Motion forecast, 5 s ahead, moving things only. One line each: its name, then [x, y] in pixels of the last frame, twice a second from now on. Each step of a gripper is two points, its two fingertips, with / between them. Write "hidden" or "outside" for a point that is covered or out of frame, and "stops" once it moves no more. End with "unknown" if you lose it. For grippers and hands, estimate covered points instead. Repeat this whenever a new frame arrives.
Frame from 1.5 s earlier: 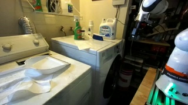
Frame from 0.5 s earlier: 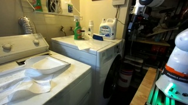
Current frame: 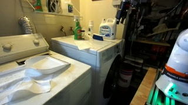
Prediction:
gripper: [122, 23]/[118, 24] [109, 25]/[104, 26] [107, 25]/[103, 26] [104, 26]/[100, 26] [95, 30]/[91, 30] [89, 31]/[84, 32] [89, 32]/[83, 33] [88, 32]/[83, 32] [87, 33]/[82, 34] [86, 34]/[81, 35] [84, 35]/[82, 35]

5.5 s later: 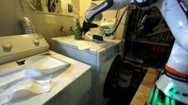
clear jar with black lid: [83, 35] [81, 33] [80, 33] [73, 31] [66, 37] [63, 39] [60, 40] [50, 46] [44, 52] [41, 58] [40, 59]
gripper: [84, 35]/[81, 35] [83, 32]/[80, 33] [82, 32]/[80, 33] [75, 30]/[73, 31] [66, 37]/[66, 37] [63, 40]/[63, 41] [61, 41]/[62, 41] [51, 46]/[51, 47] [45, 52]/[45, 54] [41, 57]/[41, 60] [40, 57]/[41, 61]

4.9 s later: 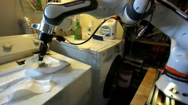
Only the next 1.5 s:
gripper: [40, 57]/[41, 60] [41, 55]/[43, 59] [44, 47]/[45, 50] [51, 39]/[47, 40]

